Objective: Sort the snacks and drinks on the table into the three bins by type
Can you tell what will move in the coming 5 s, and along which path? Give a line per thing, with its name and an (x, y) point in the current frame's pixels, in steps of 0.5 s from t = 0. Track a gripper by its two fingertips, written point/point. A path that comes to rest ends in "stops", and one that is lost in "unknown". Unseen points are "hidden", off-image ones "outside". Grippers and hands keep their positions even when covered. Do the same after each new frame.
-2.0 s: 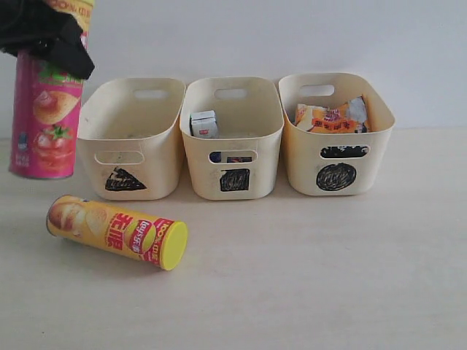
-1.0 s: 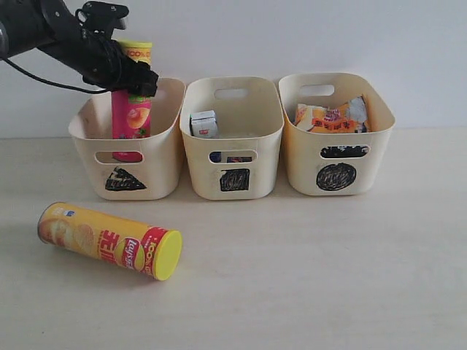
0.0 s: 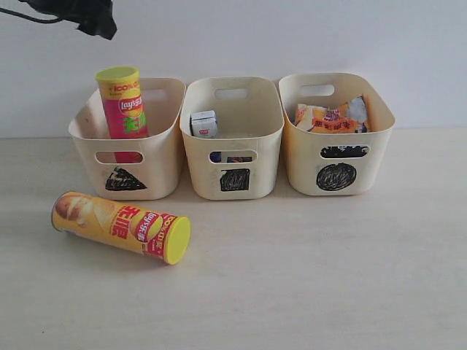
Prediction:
yellow Lay's chip can: (120, 227) (116, 233) (113, 236) (116, 233) (118, 230) (119, 213) (121, 186) (125, 144) (130, 61) (112, 54) (112, 75)
robot's left gripper: (63, 11)/(110, 34) (62, 43)/(86, 56) (77, 151)/(78, 153) (105, 197)/(88, 229) (116, 205)/(94, 251) (123, 222)/(105, 265) (110, 200)/(107, 237) (119, 139)/(137, 170) (105, 42)/(145, 58) (91, 46)/(131, 60) (95, 66)/(134, 76)

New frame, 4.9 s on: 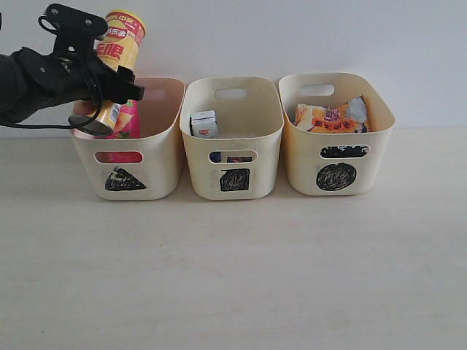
yellow Lay's chip can: (109, 74) (123, 81) (135, 120) (142, 143) stops
robot's left gripper: (94, 68)/(133, 80) (109, 79)/(147, 87) (98, 70)/(152, 79) (122, 45)/(125, 46) (76, 98)/(79, 99) (23, 145)/(26, 146) (20, 190)/(24, 191) (5, 194)/(8, 196) outside outside outside

